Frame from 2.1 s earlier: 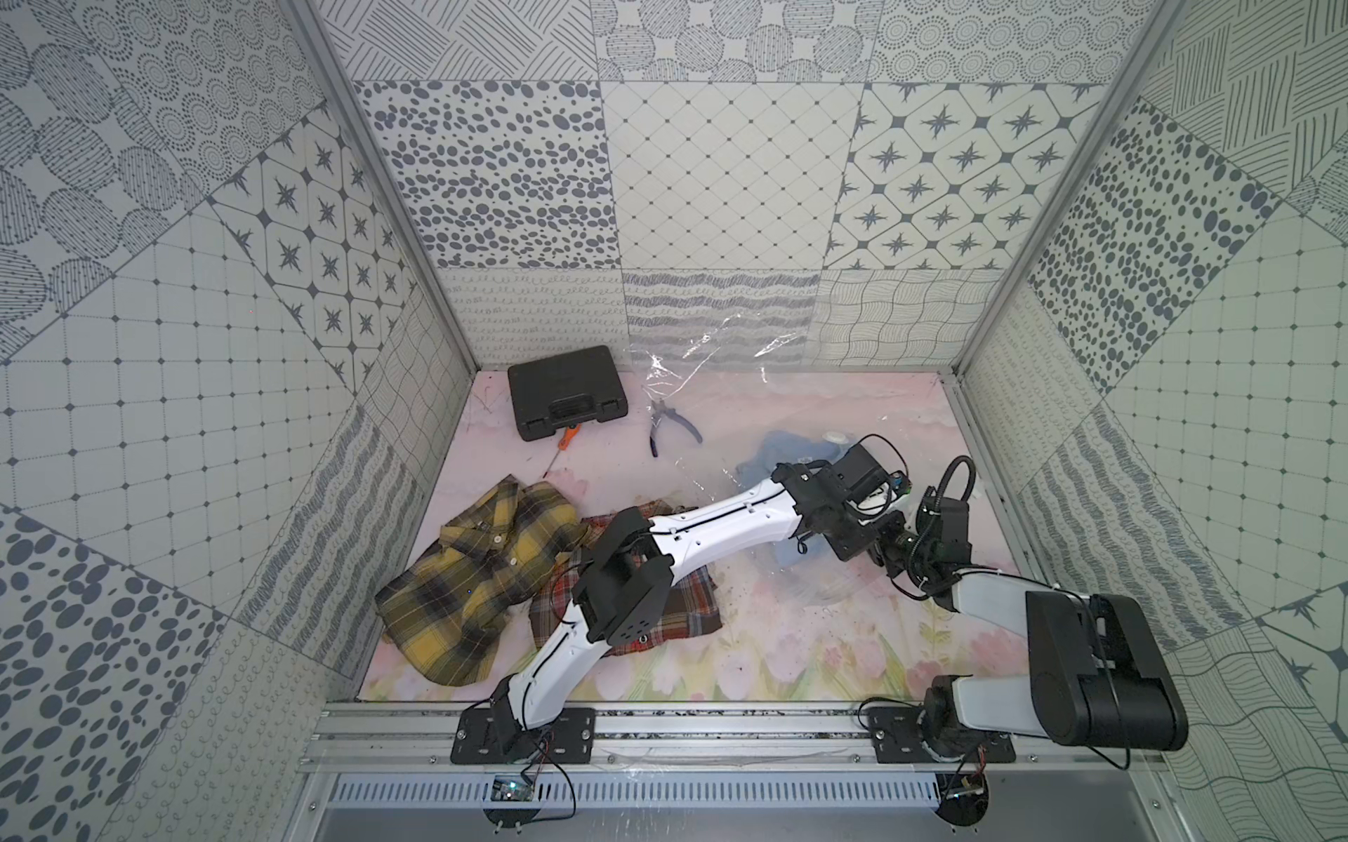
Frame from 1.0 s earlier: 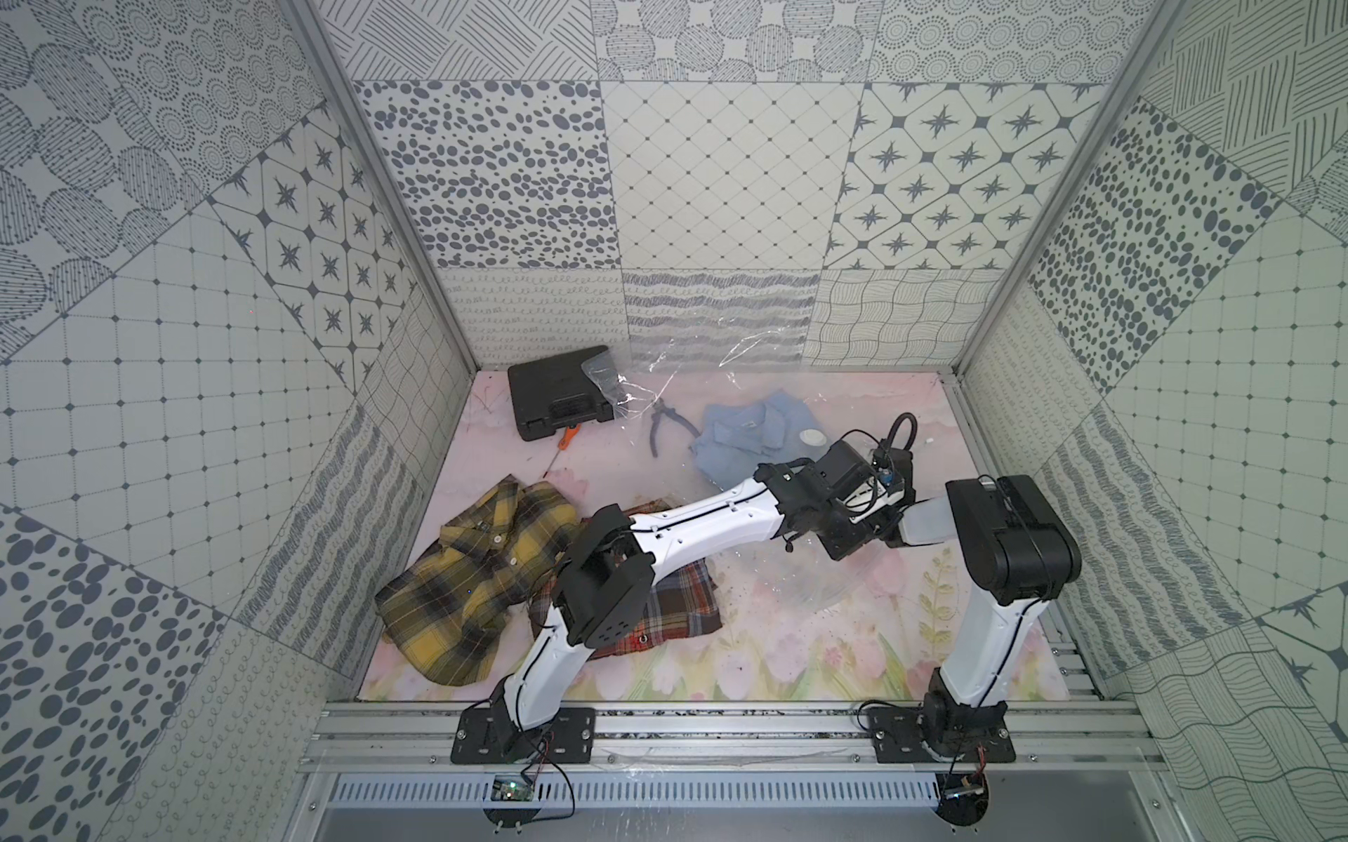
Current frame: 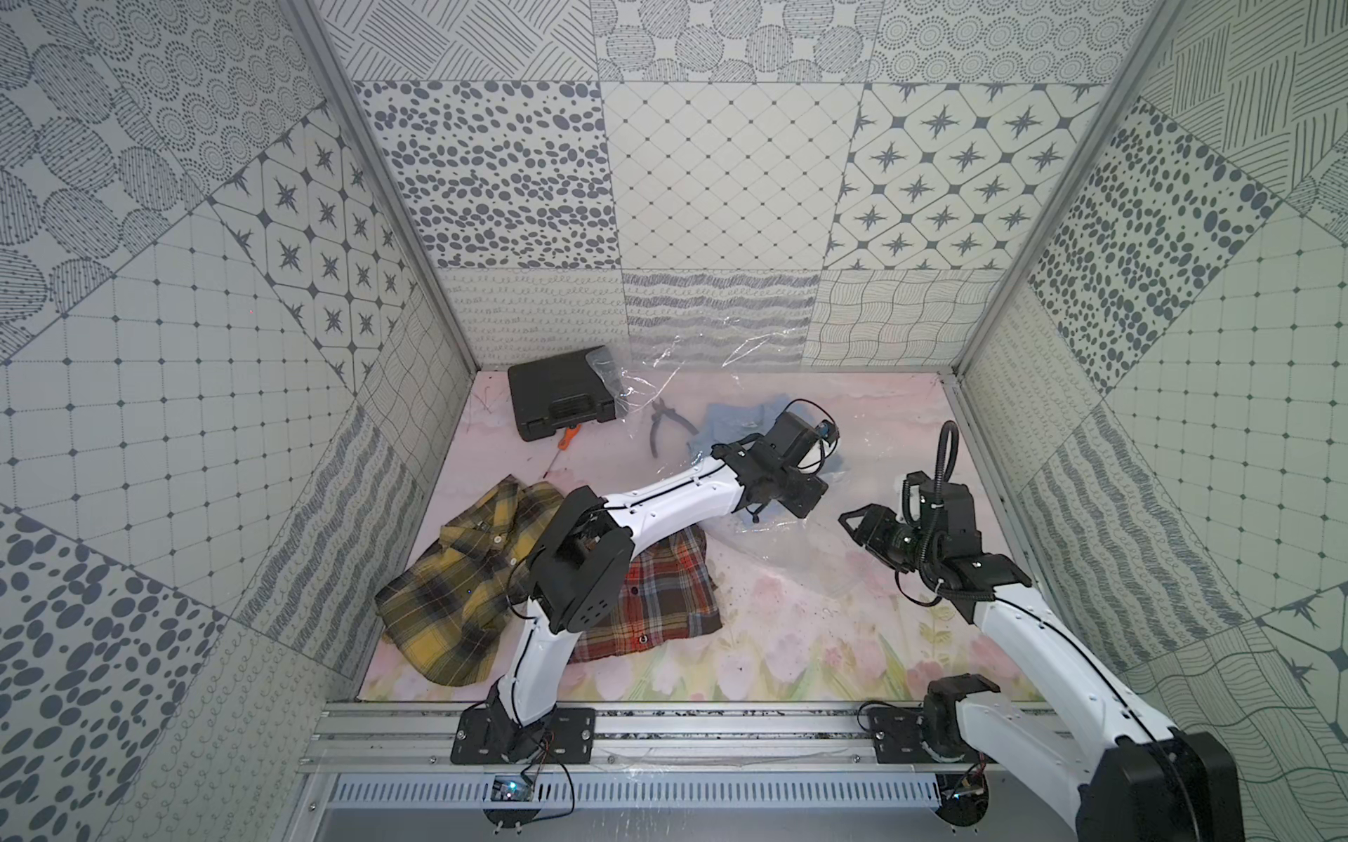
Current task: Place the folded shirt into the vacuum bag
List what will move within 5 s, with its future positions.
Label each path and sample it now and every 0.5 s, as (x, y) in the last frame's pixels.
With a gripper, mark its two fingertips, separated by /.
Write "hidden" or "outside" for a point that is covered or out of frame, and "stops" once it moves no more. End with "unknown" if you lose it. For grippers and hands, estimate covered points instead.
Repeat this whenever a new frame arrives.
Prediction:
red plaid shirt: (623, 587) (623, 587) (623, 587) (623, 587) (623, 587) (623, 587) (623, 587) (623, 587) (623, 587) (622, 586) (663, 562)
clear vacuum bag: (750, 453) (754, 459) (758, 467) (764, 469) (803, 473) (839, 478) (843, 478) stops
light blue folded shirt: (756, 450) (758, 450) (765, 455) (774, 459) (801, 469) (826, 476) (829, 474) (845, 469) stops
robot's left gripper: (814, 490)/(815, 490) (811, 541)/(815, 545) (769, 529)/(793, 543) (714, 491)/(741, 495) (724, 488)/(750, 490) (751, 481)/(777, 484) (715, 480)/(743, 482) (647, 499)/(677, 500) (602, 506)/(633, 502) (591, 510)/(621, 506) (590, 508)/(621, 503)
robot's right gripper: (840, 518)/(856, 531) (845, 456)/(861, 467) (809, 443)/(830, 450) (767, 429)/(789, 432) (800, 466)/(823, 473) (822, 488)/(849, 495) (823, 511)/(848, 518) (803, 502)/(830, 503) (694, 562)/(728, 561) (678, 574)/(691, 575) (704, 525)/(707, 525)

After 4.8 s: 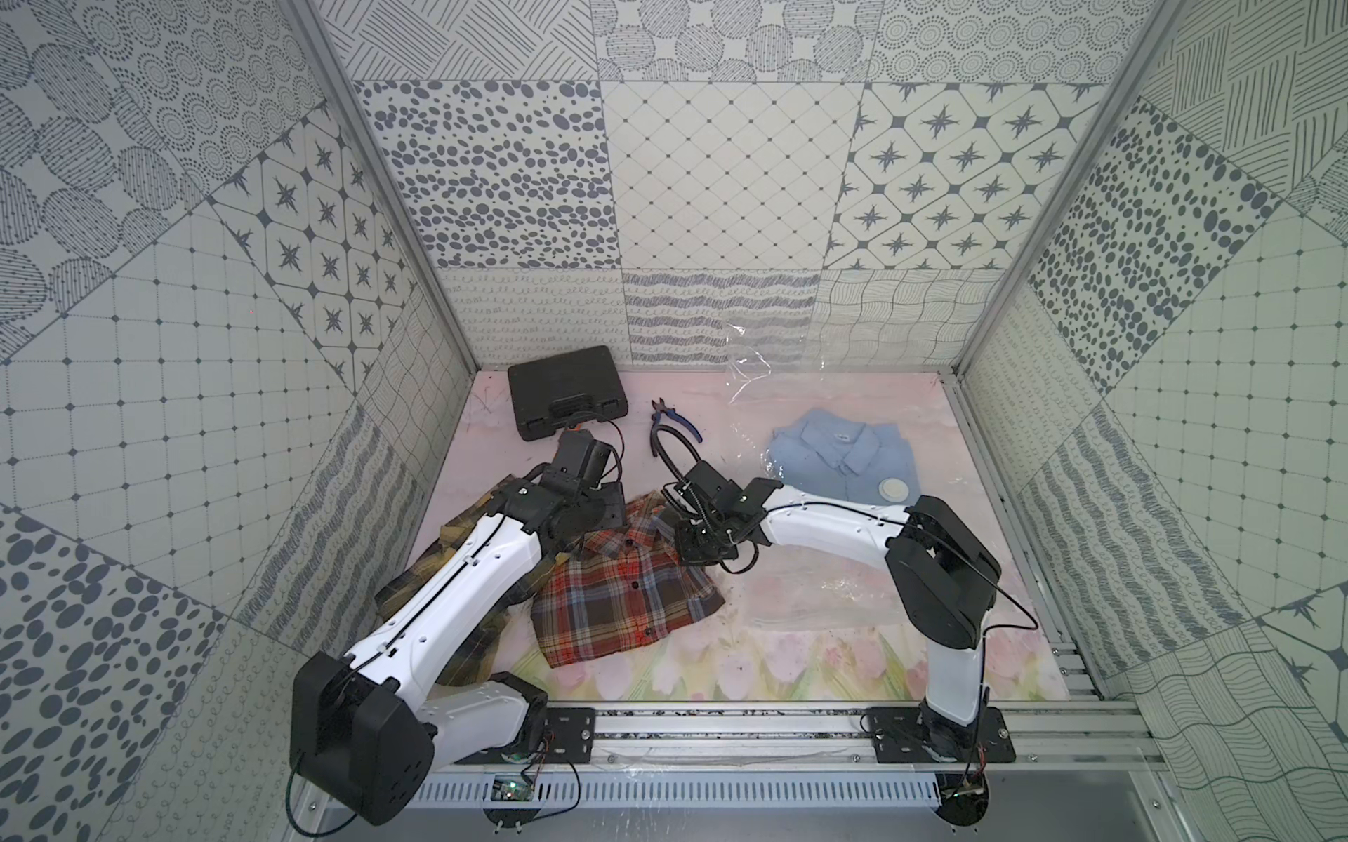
red plaid shirt: (623, 581) (722, 533) (728, 540) (729, 541) (736, 531) (735, 537) (733, 539) (735, 539) (731, 530) (712, 543) (701, 545)
robot's left gripper: (589, 509)/(620, 504) (600, 518)/(629, 513) (606, 546)/(640, 537) (636, 531)/(661, 524) (663, 520)/(664, 519) (659, 540)/(659, 540) (636, 537)/(662, 528) (649, 558)/(669, 551) (673, 561)/(682, 558) (669, 560)/(685, 555) (621, 529)/(647, 517)
robot's right gripper: (681, 557)/(683, 557) (780, 517)/(783, 517) (794, 508)/(818, 514) (782, 507)/(805, 509) (783, 489)/(784, 489) (792, 493)/(798, 496) (802, 504)/(830, 517) (788, 537)/(803, 545) (759, 508)/(763, 508) (698, 554)/(713, 550) (670, 573)/(712, 555)

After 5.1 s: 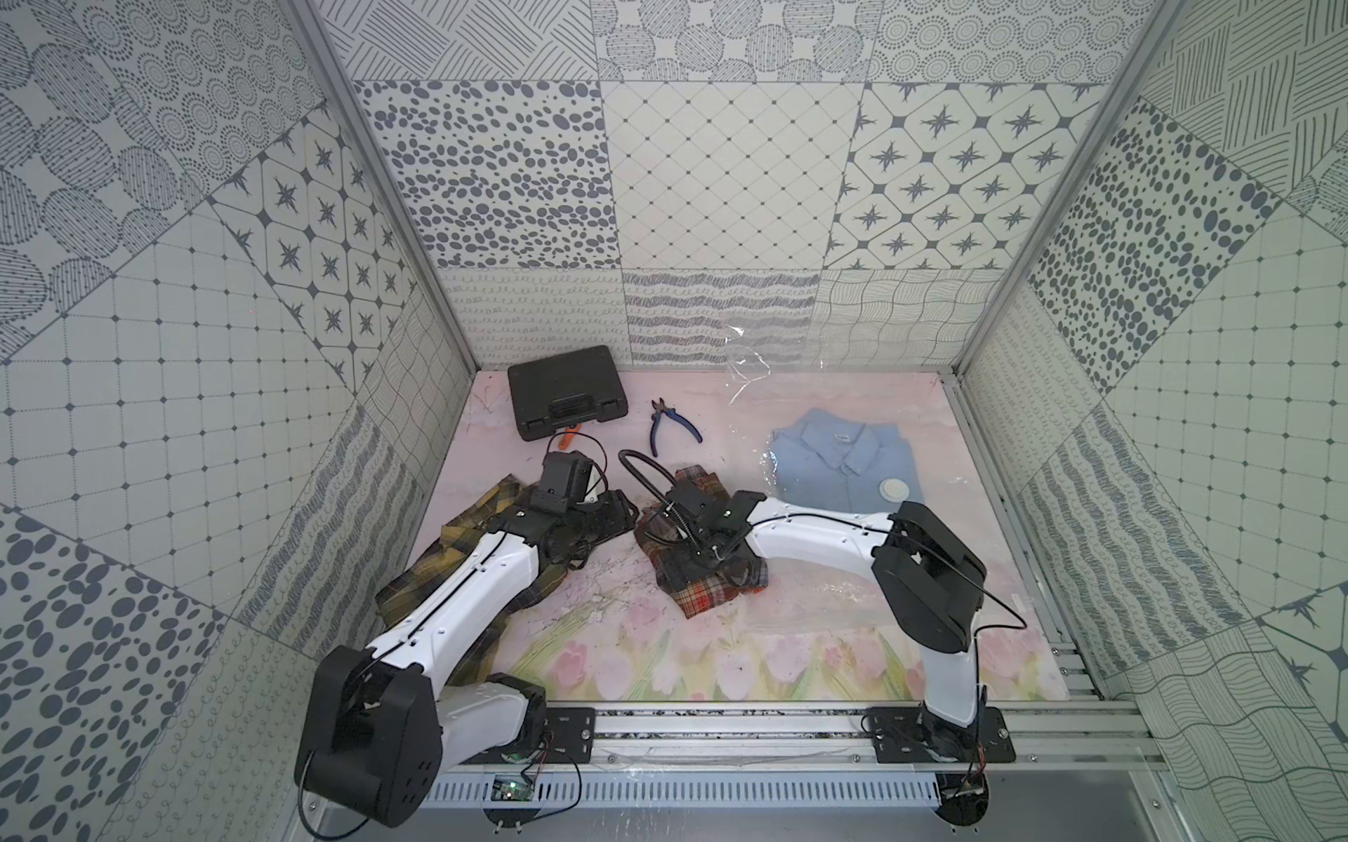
red plaid shirt: (699, 545) (697, 539) (756, 450) (846, 463) (875, 476) (865, 483) (818, 478) (781, 469) (816, 481) (852, 492) (870, 499)
clear vacuum bag: (853, 480) (853, 480) (853, 480) (853, 480) (853, 480) (853, 480) (819, 479) (779, 473) (770, 471) (762, 468) (758, 467)
light blue folded shirt: (845, 469) (845, 469) (845, 469) (845, 469) (845, 469) (845, 469) (807, 466) (766, 457) stops
robot's left gripper: (610, 525)/(636, 512) (571, 527)/(597, 512) (578, 528)/(605, 514) (664, 519)/(692, 513) (720, 495)/(745, 492) (750, 494)/(754, 493) (731, 489)/(731, 489) (662, 477)/(678, 475) (680, 496)/(707, 503) (749, 585)/(773, 615) (755, 592)/(769, 620)
robot's right gripper: (669, 579)/(711, 557) (692, 566)/(698, 561) (757, 465)/(766, 465) (880, 455)/(889, 459) (866, 482)/(875, 485) (862, 484)/(871, 487) (818, 487)/(827, 489) (759, 467)/(767, 469) (832, 472)/(840, 475) (858, 495)/(867, 498) (862, 503)/(871, 507)

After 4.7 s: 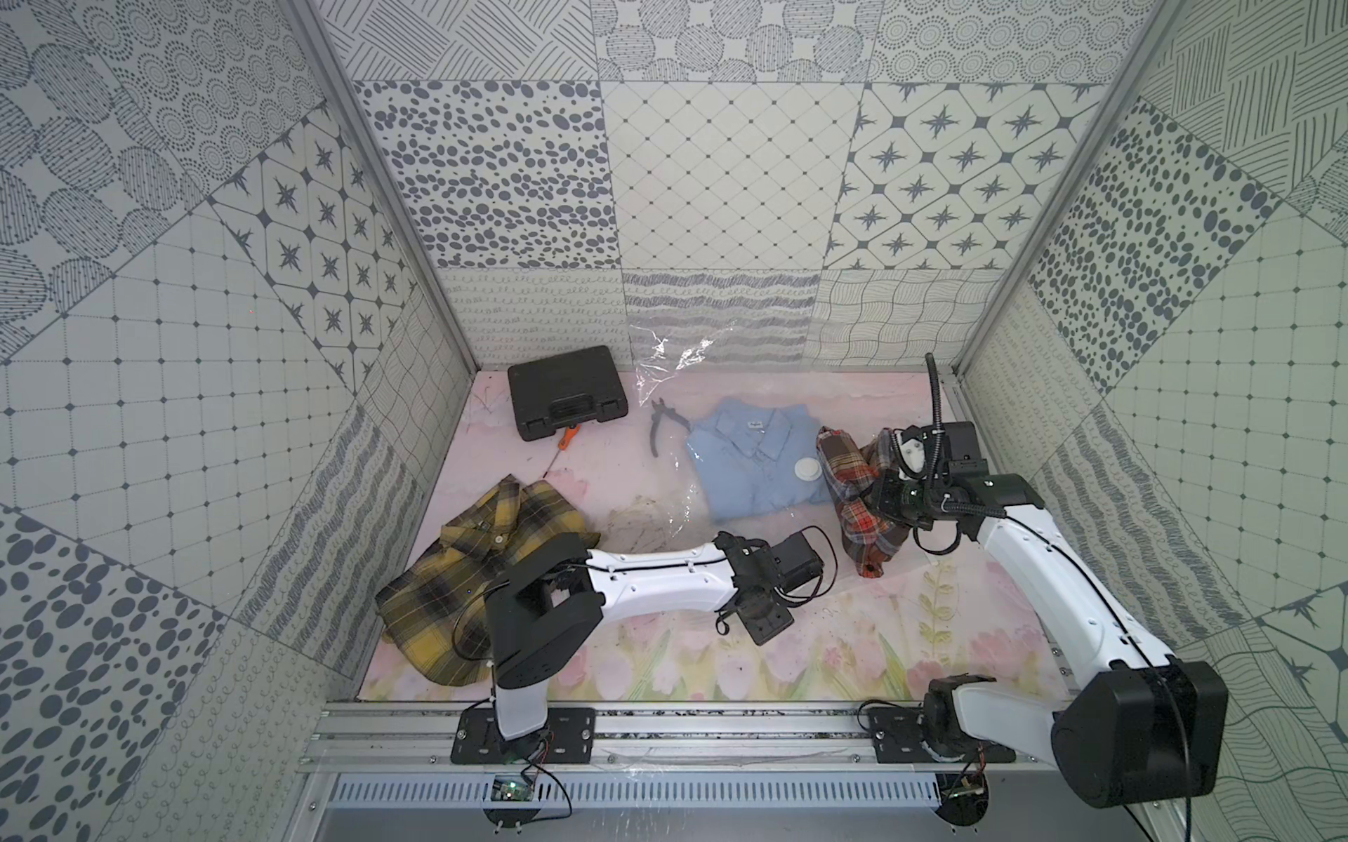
red plaid shirt: (866, 497) (873, 501) (878, 506) (870, 519) (840, 568) (809, 585) (801, 583) (807, 576) (832, 554) (817, 558) (804, 564)
robot's left gripper: (753, 594)/(773, 625) (756, 590)/(765, 611) (757, 571)/(767, 593) (758, 576)/(762, 584) (758, 533)/(758, 533) (756, 493)/(756, 493) (766, 475)/(767, 475) (770, 480)/(770, 480) (763, 499)/(764, 499) (765, 499)/(765, 499) (779, 464)/(779, 464)
robot's right gripper: (859, 499)/(868, 502) (866, 506)/(875, 509) (873, 509)/(882, 513) (871, 515)/(880, 518) (821, 577)/(830, 576) (806, 604)/(815, 600) (803, 591)/(813, 587) (794, 588)/(803, 585) (841, 552)/(852, 551) (869, 538)/(881, 536) (802, 583)/(811, 578)

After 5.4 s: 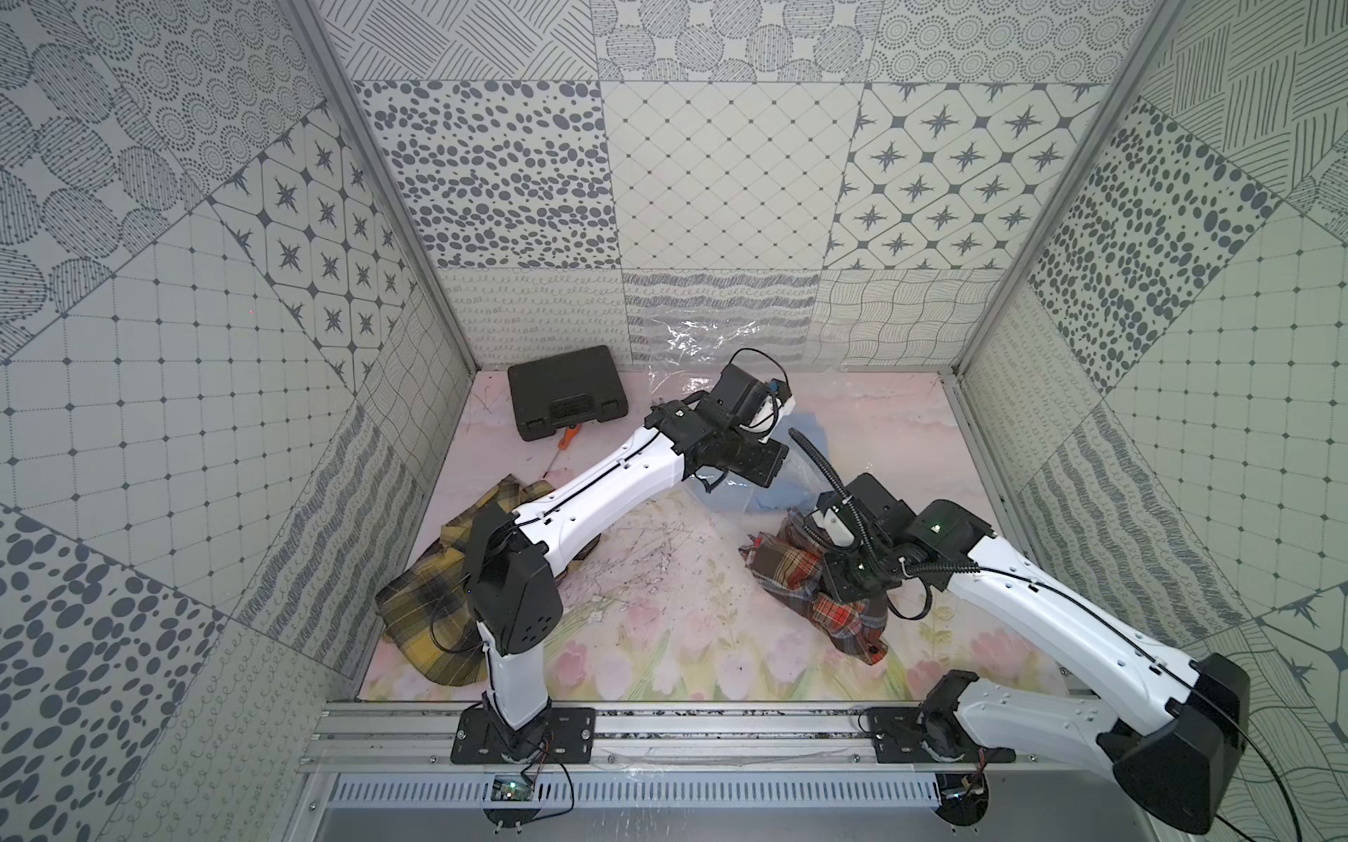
red plaid shirt: (817, 583) (825, 550) (819, 547) (809, 557) (807, 522) (790, 498) (775, 477) (763, 476) (760, 482) (767, 484) (773, 484)
robot's right gripper: (821, 588)/(831, 586) (826, 552)/(836, 553) (812, 557)/(822, 555) (810, 563)/(820, 563) (803, 521)/(812, 521) (790, 492)/(799, 492) (775, 467)/(785, 467) (761, 480)/(801, 483) (780, 506)/(818, 509) (803, 481)/(834, 491) (813, 484)/(843, 504)

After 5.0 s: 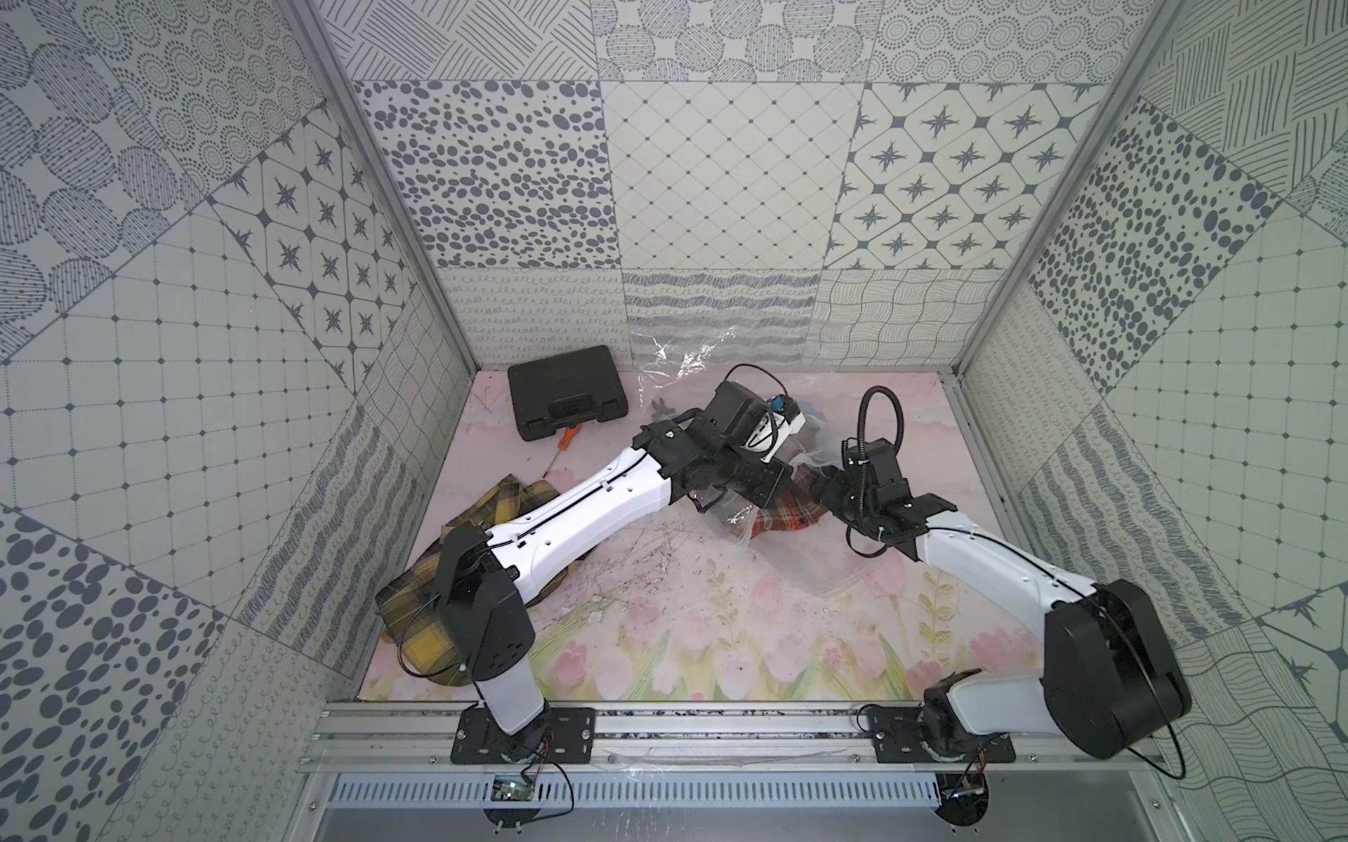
red plaid shirt: (773, 484) (773, 476) (769, 470) (773, 471) (774, 472) (776, 472) (772, 477) (766, 482) (762, 480) (757, 469) (752, 461)
robot's left gripper: (790, 485)/(791, 486) (809, 462)/(809, 462) (807, 446)/(807, 446) (810, 465)/(810, 465) (810, 472)/(811, 472) (814, 469)/(815, 469) (806, 488)/(807, 488) (809, 510)/(810, 510) (816, 517)/(816, 517) (822, 513)/(822, 513) (807, 519)/(807, 519)
robot's right gripper: (813, 484)/(843, 504) (810, 503)/(816, 505) (780, 470)/(780, 470) (796, 442)/(802, 446) (800, 435)/(806, 440) (807, 424)/(815, 434) (802, 441)/(816, 459) (798, 493)/(816, 513) (784, 492)/(796, 511) (771, 463)/(772, 464) (759, 467)/(763, 476)

